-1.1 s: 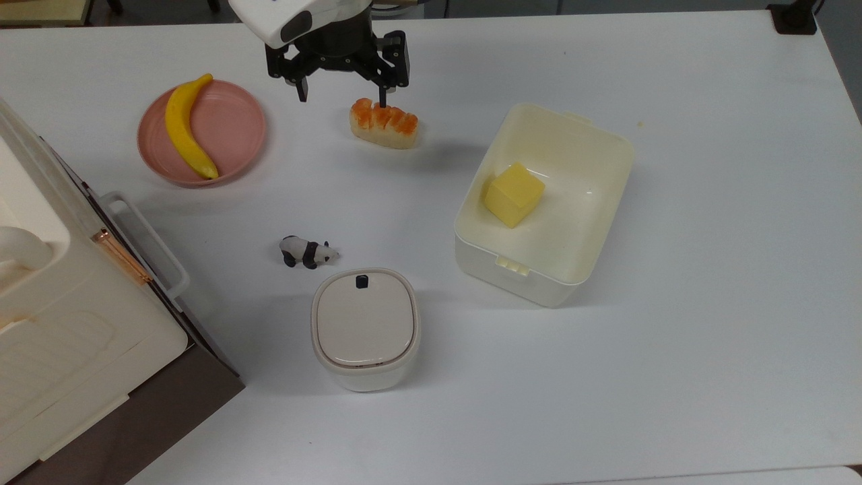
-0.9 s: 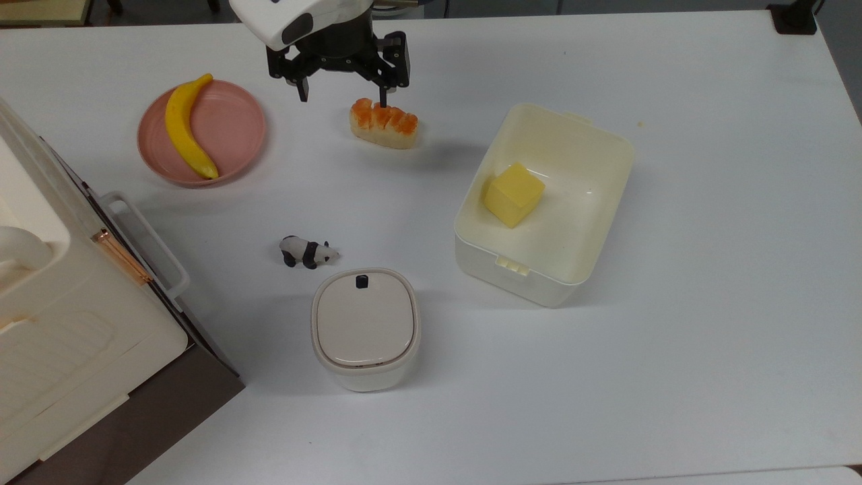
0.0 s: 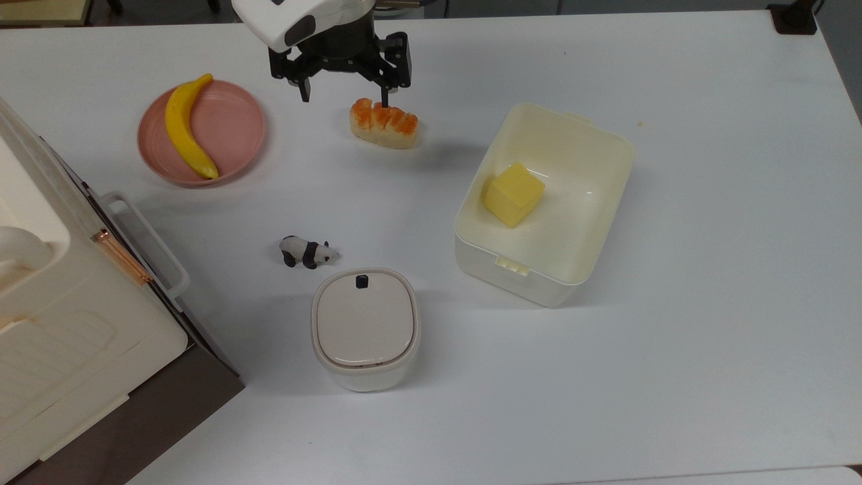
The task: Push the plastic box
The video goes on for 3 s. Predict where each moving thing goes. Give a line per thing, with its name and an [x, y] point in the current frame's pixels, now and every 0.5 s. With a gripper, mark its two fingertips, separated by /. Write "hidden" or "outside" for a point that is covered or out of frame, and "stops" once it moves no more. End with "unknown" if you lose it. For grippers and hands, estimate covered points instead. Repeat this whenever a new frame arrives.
translucent plastic box: [543, 205] [543, 205] [543, 205] [547, 207] [569, 220] [587, 230] [587, 230]
yellow cube: [513, 194] [513, 194] [513, 194] [518, 196] [542, 206] [559, 214] [559, 214]
gripper: [309, 96]/[381, 102] [358, 117]/[424, 99] [405, 153]/[442, 108] [446, 184]/[472, 137] [486, 189]/[521, 151] [500, 207]/[532, 170] [462, 203]/[500, 168]

